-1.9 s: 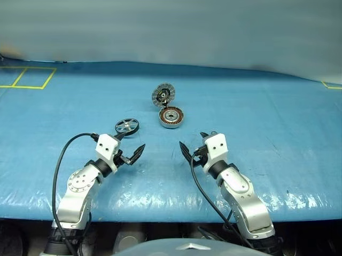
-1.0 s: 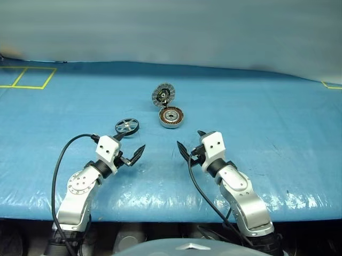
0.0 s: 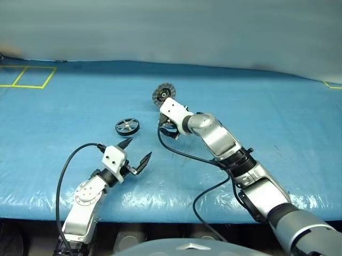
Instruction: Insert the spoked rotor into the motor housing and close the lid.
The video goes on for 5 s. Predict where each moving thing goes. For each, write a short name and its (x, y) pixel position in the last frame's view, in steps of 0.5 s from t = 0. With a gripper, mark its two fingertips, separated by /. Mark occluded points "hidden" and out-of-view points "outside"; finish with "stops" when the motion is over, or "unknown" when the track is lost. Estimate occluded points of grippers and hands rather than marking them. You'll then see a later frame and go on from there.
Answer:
motor housing with copper coils: (172, 117) (169, 117) (167, 116) (168, 116) (167, 116) (168, 118) (166, 137) (163, 153) (162, 158) stops
round silver motor lid: (164, 95) (161, 94) (158, 94) (159, 93) (158, 94) (159, 95) (156, 115) (160, 126) (161, 130) (155, 134) (157, 133)
spoked rotor: (127, 127) (126, 127) (124, 127) (125, 127) (124, 127) (125, 127) (124, 130) (123, 132) (120, 132) (120, 130) (124, 128)
left gripper: (133, 138)/(152, 151) (132, 138)/(151, 152) (130, 139)/(150, 152) (130, 139)/(149, 151) (129, 138)/(149, 151) (129, 138)/(149, 150) (125, 138)/(145, 149) (128, 140)/(147, 152) (129, 142)/(148, 154) (125, 135)/(145, 147) (129, 139)/(149, 153)
right gripper: (160, 129)/(178, 111) (158, 128)/(176, 109) (157, 128)/(174, 107) (157, 126)/(174, 106) (157, 124)/(174, 106) (159, 128)/(172, 110) (159, 144)/(170, 129) (156, 160)/(168, 144) (153, 165)/(165, 148) (140, 163)/(154, 142) (165, 149)/(183, 134)

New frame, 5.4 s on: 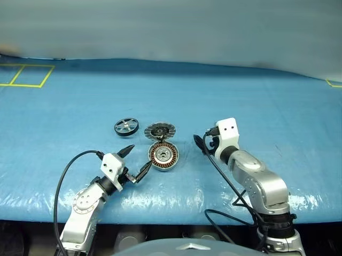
small dark ring washer: hidden hidden hidden (171, 151) (165, 153) stops
left gripper: (135, 145)/(152, 161) (137, 148)/(154, 166) (137, 151)/(155, 169) (138, 151)/(156, 168) (138, 150)/(156, 167) (138, 150)/(156, 167) (139, 150)/(157, 167) (140, 151)/(158, 168) (140, 151)/(158, 168) (141, 151)/(158, 169) (136, 148)/(155, 164)
right gripper: (193, 134)/(215, 126) (202, 133)/(219, 130) (206, 135)/(216, 134) (184, 147)/(190, 143) (162, 155)/(166, 149) (156, 156)/(161, 150) (157, 155)/(163, 149) (159, 153)/(165, 147) (160, 154)/(163, 150) stops

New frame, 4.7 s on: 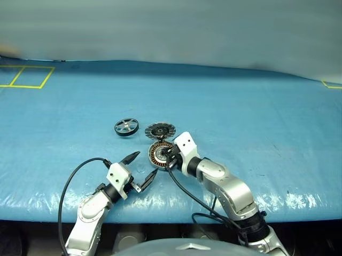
spoked rotor: (127, 127) (127, 127) (127, 127) (128, 128) (127, 128) (127, 129) (126, 129) (125, 130) (120, 124) (142, 126) (159, 146)
left gripper: (141, 151)/(158, 169) (133, 146)/(152, 161) (127, 136)/(142, 144) (128, 130)/(136, 134) (129, 124)/(132, 126) (129, 125)/(132, 128) (127, 129)/(130, 132) (126, 129)/(129, 132) (117, 122)/(123, 126) (140, 124)/(143, 130) (156, 141)/(160, 150)
right gripper: (162, 153)/(164, 149) (161, 151)/(162, 149) (164, 152)/(165, 150) (167, 153)/(169, 151) (171, 156)/(173, 154) (173, 158)/(175, 156) (174, 157)/(175, 155) (173, 157)/(175, 155) (172, 157)/(174, 155) (176, 155)/(177, 153) (181, 162)/(182, 160)

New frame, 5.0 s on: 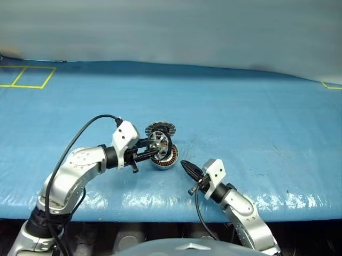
round silver motor lid: (160, 130) (160, 130) (159, 130) (156, 131) (153, 132) (160, 129) stops
spoked rotor: (159, 146) (160, 148) (159, 149) (159, 151) (158, 153) (164, 153) stops
left gripper: (156, 141)/(160, 150) (157, 143)/(161, 152) (155, 145)/(160, 154) (155, 146)/(160, 156) (154, 148)/(159, 157) (153, 143)/(162, 162) (157, 146)/(164, 163) (157, 148)/(160, 153) (157, 150)/(158, 153) (158, 152)/(160, 154) (161, 138)/(162, 140)

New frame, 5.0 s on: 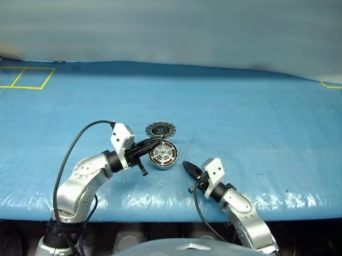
round silver motor lid: (161, 130) (161, 130) (161, 130) (161, 130) (163, 143) (164, 152) stops
left gripper: (161, 138)/(162, 140) (135, 139)/(136, 140) (140, 114)/(141, 116) (166, 113)/(167, 114) (166, 135)/(167, 138) (165, 141)/(166, 143) (145, 133)/(147, 134) (139, 155)/(141, 156) (143, 162)/(145, 164) stops
right gripper: (182, 163)/(184, 161) (181, 164)/(183, 162) (178, 164)/(180, 162) (177, 163)/(179, 161) (181, 162)/(183, 160) (183, 160)/(185, 158) (191, 140)/(192, 138) (165, 151)/(181, 137) (152, 156)/(168, 139) (154, 154)/(167, 140) (154, 153)/(167, 139)

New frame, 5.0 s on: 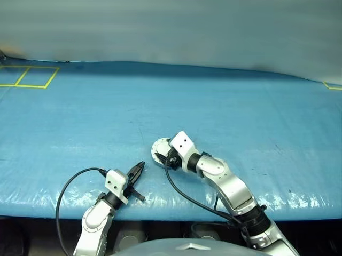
motor housing with copper coils: (166, 154) (165, 154) (165, 154) (166, 154) (167, 155) (168, 156) (168, 156) (167, 156) (165, 154) (166, 147) (167, 139)
round silver motor lid: (166, 151) (165, 151) (165, 151) (166, 151) (167, 153) (168, 153) (168, 153) (167, 153) (165, 150) (166, 144) (167, 136)
left gripper: (143, 161)/(145, 163) (143, 158)/(145, 160) (146, 142)/(148, 143) (155, 146)/(156, 148) (157, 146)/(158, 148) (157, 146)/(159, 148) (158, 145)/(159, 147) (158, 145)/(159, 147) (154, 145)/(155, 147) (148, 138)/(149, 140) (141, 131)/(142, 132)
right gripper: (154, 153)/(167, 139) (154, 153)/(167, 139) (154, 153)/(166, 139) (154, 153)/(167, 140) (153, 157)/(168, 140) (164, 161)/(181, 147) (172, 150)/(188, 152) (166, 154)/(173, 162) (173, 151)/(176, 159) (174, 145)/(177, 153) (175, 137)/(178, 145)

